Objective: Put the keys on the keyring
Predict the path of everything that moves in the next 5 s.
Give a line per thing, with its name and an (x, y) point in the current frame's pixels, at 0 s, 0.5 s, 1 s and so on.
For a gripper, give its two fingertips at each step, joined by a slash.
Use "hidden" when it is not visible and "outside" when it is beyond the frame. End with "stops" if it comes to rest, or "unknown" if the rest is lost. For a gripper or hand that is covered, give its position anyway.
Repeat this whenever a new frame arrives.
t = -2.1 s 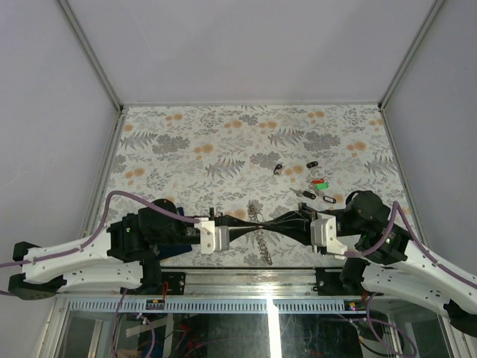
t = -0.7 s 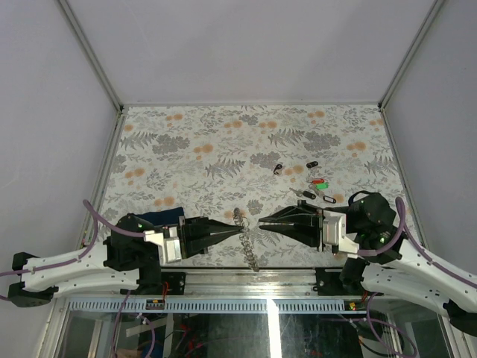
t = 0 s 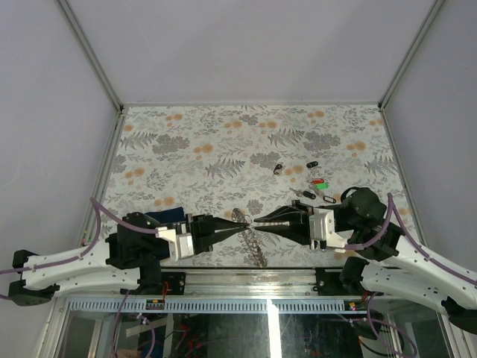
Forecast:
large metal keyring with small rings: (249, 237) (249, 235) (248, 233) (248, 231) (248, 229) (247, 227) (247, 225) (247, 223) (246, 221) (246, 219) (245, 217)
robot's left gripper: (251, 228)/(251, 228) (252, 226)/(252, 226) (254, 226)/(254, 226) (252, 220)/(253, 231) (239, 221)/(240, 231) (243, 222)/(244, 230) (249, 228)/(249, 236) (252, 228)/(252, 235) (255, 230)/(255, 236) (257, 232)/(257, 233) (252, 223)/(252, 223)
robot's right gripper: (254, 227)/(254, 221) (254, 227)/(253, 222) (253, 225)/(252, 223) (254, 221)/(254, 221) (259, 219)/(259, 219) (257, 217)/(257, 217) (257, 226)/(257, 226) (254, 228)/(254, 228) (254, 229)/(254, 229) (254, 229)/(254, 229) (260, 225)/(260, 216)

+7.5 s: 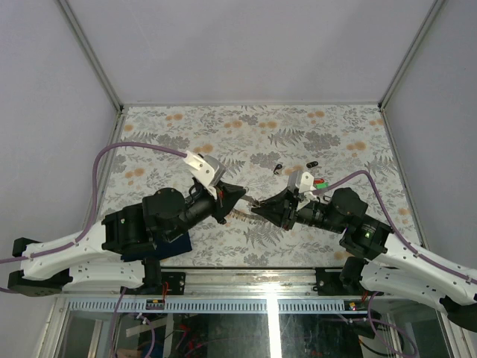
large metal keyring with small rings: (244, 207) (244, 204) (244, 200) (244, 196) (244, 192) (247, 189) (251, 186) (254, 182) (255, 173) stops
robot's left gripper: (246, 189)/(246, 190) (243, 186)/(244, 187) (243, 186)/(243, 186) (242, 185)/(242, 185) (242, 185)/(242, 185) (244, 187)/(244, 187) (246, 189)/(246, 189) (243, 189)/(243, 189) (240, 196)/(250, 211) (244, 185)/(255, 206) (250, 183)/(258, 198)
robot's right gripper: (251, 207)/(252, 205) (252, 202)/(253, 200) (249, 199)/(250, 197) (250, 196)/(251, 194) (252, 194)/(253, 192) (256, 193)/(257, 190) (261, 192)/(262, 189) (264, 191)/(265, 189) (265, 184)/(266, 182) (264, 181)/(266, 178) (261, 186)/(262, 183)

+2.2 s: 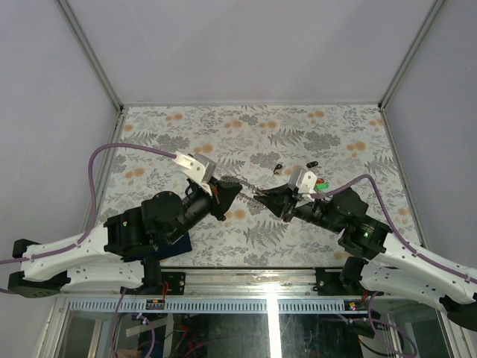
large metal keyring with small rings: (244, 191) (249, 188) (253, 185) (254, 178) (255, 169) (254, 170) (253, 172) (251, 174) (250, 175) (251, 175) (255, 172)
robot's left gripper: (242, 185)/(242, 186) (246, 188)/(246, 188) (245, 190)/(245, 190) (237, 189)/(246, 197) (243, 193)/(253, 210) (245, 182)/(256, 203) (252, 184)/(259, 197) (256, 182)/(262, 195) (256, 181)/(257, 182) (259, 178)/(259, 179) (260, 177)/(260, 177)
robot's right gripper: (254, 194)/(255, 192) (257, 191)/(258, 188) (263, 192)/(264, 189) (264, 191)/(266, 188) (266, 179)/(267, 176) (263, 184)/(264, 181) (261, 186)/(262, 183) (261, 186)/(262, 183) (261, 186)/(262, 184) (264, 185)/(265, 182) (265, 182)/(266, 180)

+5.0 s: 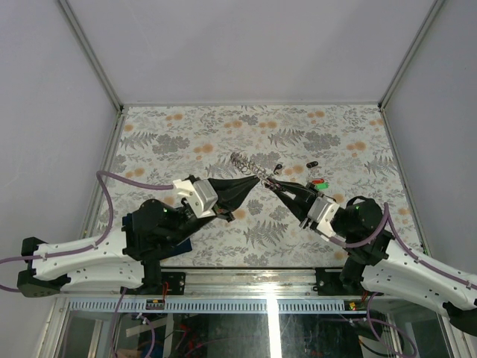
large metal keyring with small rings: (255, 172) (257, 186) (259, 201) (252, 209) (241, 214) (240, 214) (247, 216) (250, 219) stops
robot's left gripper: (260, 177)/(260, 177) (254, 188)/(254, 189) (256, 195)/(256, 195) (244, 202)/(245, 202) (241, 212)/(241, 213) (238, 202)/(238, 203) (250, 207)/(250, 208) stops
robot's right gripper: (265, 182)/(266, 180) (261, 192)/(262, 189) (264, 215)/(266, 199) (274, 217)/(275, 201) (255, 184)/(259, 170) (293, 139)/(302, 137) (310, 162)/(320, 163) (308, 161)/(317, 161) (310, 166)/(314, 166) (308, 166)/(312, 166) (308, 166)/(308, 166)

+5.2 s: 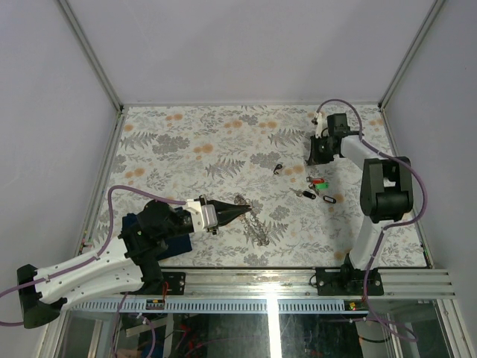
large metal keyring with small rings: (252, 220) (252, 219) (249, 219) (242, 222) (240, 225) (240, 227) (242, 226) (245, 225) stops
key with black tag: (309, 163) (306, 160) (282, 169) (266, 178) (260, 186) (254, 194) (251, 197) (249, 199) (247, 203) (246, 207) (246, 208)
robot's left gripper: (252, 208)/(252, 208) (251, 206)/(252, 206) (249, 206)/(249, 206) (240, 211)/(240, 211) (239, 215)/(239, 216) (240, 216)/(240, 216) (242, 213)/(242, 213) stops
robot's right gripper: (309, 164)/(309, 164) (311, 157)/(311, 157) (284, 164)/(284, 164) (272, 179)/(272, 179) (262, 183)/(262, 183) (259, 189)/(259, 189) (255, 195)/(255, 195) (254, 196)/(254, 196) (249, 199)/(249, 199) (249, 204)/(249, 204) (249, 207)/(249, 207)

